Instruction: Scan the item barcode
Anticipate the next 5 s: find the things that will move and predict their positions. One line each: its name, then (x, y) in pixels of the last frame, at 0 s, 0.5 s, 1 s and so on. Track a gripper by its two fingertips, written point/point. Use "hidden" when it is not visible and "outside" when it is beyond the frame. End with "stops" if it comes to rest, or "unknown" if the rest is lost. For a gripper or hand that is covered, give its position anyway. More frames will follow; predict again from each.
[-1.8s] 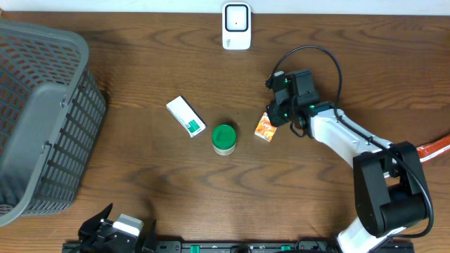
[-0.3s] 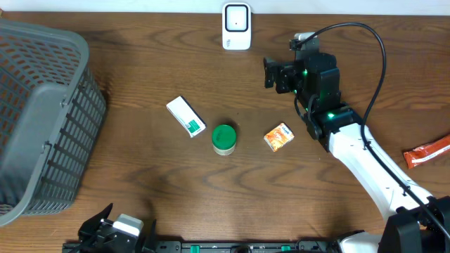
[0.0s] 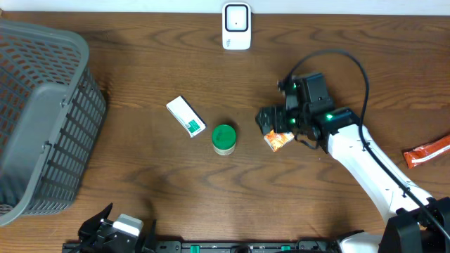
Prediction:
small orange box: (279, 137) (279, 137) (279, 137) (279, 137) hidden hidden (257, 39) (245, 24) (233, 11) (232, 13) hidden
robot's right gripper: (257, 122)/(287, 119) (262, 129)/(293, 123) (261, 140)/(290, 129) (267, 141)/(291, 131) (270, 137)/(287, 129) (267, 117)/(284, 111) (251, 59)/(268, 54) (235, 23)/(252, 18) (224, 2)/outside (228, 14)/(241, 11) (284, 35)/(299, 31)

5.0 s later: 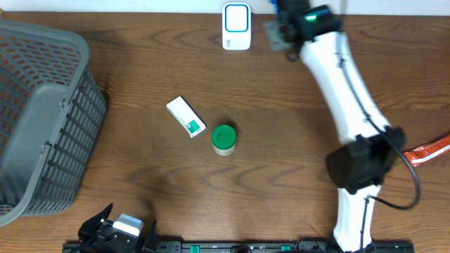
white jar with green lid: (224, 139) (224, 139) (224, 139) (224, 139) (224, 139) (224, 139) (224, 139) (225, 137) (226, 133) (229, 130) (236, 125)
robot's right gripper: (284, 35)/(299, 31) (395, 108)/(413, 113) (390, 75)/(419, 95) (248, 110)/(268, 87) (215, 140)/(227, 111) (211, 153)/(221, 125) (218, 154)/(228, 125) (224, 157)/(237, 129) (220, 149)/(231, 132) (224, 137)/(244, 129) (224, 128)/(251, 132)

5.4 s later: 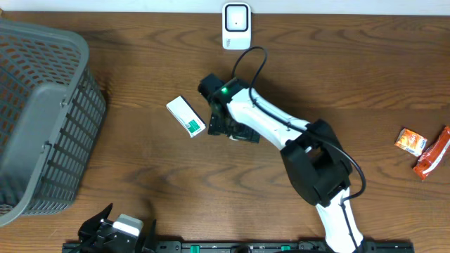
robot's right gripper: (221, 132)/(253, 139) (213, 120)/(246, 127) (224, 118)/(257, 125) (224, 122)/(256, 128) (223, 121)/(254, 125) (218, 122)/(248, 126) (220, 126)/(248, 130) (221, 128)/(247, 131) (224, 129)/(246, 132) (226, 131)/(248, 133) (224, 139)/(246, 140)

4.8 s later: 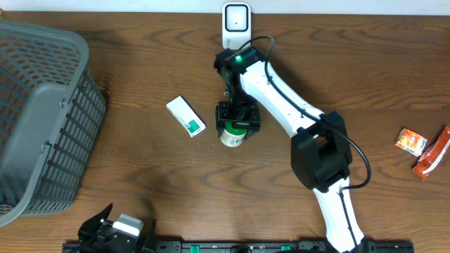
white jar with green lid: (234, 132) (225, 113) (212, 67) (212, 60) hidden hidden hidden (217, 57) (217, 57) (239, 108) (234, 132)
robot's right gripper: (221, 136)/(243, 138) (210, 115)/(231, 116) (222, 39)/(241, 40) (204, 64)/(233, 57) (186, 58)/(215, 42) (189, 60)/(217, 46) (204, 57)/(232, 45) (199, 59)/(225, 47) (207, 60)/(224, 53) (234, 109)/(254, 106) (219, 132)/(247, 124)

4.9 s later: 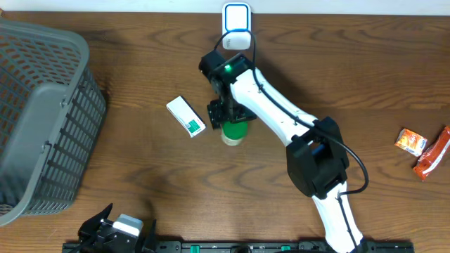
white jar with green lid: (234, 131) (232, 136) (232, 136) (232, 136) (232, 136) (229, 134) (229, 129) (229, 124) (229, 120) stops
robot's right gripper: (218, 128)/(245, 122) (220, 138)/(253, 130) (211, 143)/(244, 135) (216, 146)/(245, 132) (220, 148)/(242, 137) (218, 142)/(237, 134) (223, 129)/(241, 118) (220, 129)/(239, 114) (213, 123)/(242, 113) (213, 125)/(241, 117) (217, 127)/(241, 120)

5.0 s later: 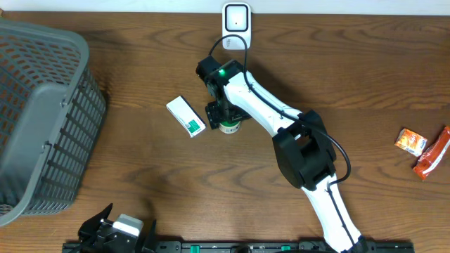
white jar with green lid: (229, 120) (229, 120) (228, 119) (228, 118) hidden hidden hidden hidden (410, 93) (415, 109) (417, 115)
robot's right gripper: (217, 127)/(241, 120) (215, 126)/(242, 123) (217, 124)/(237, 123) (218, 95)/(238, 91) (220, 11)/(241, 9) outside (229, 25)/(248, 23) (313, 40)/(337, 40) (403, 99)/(422, 113) (411, 93)/(430, 121) (289, 43)/(322, 51)

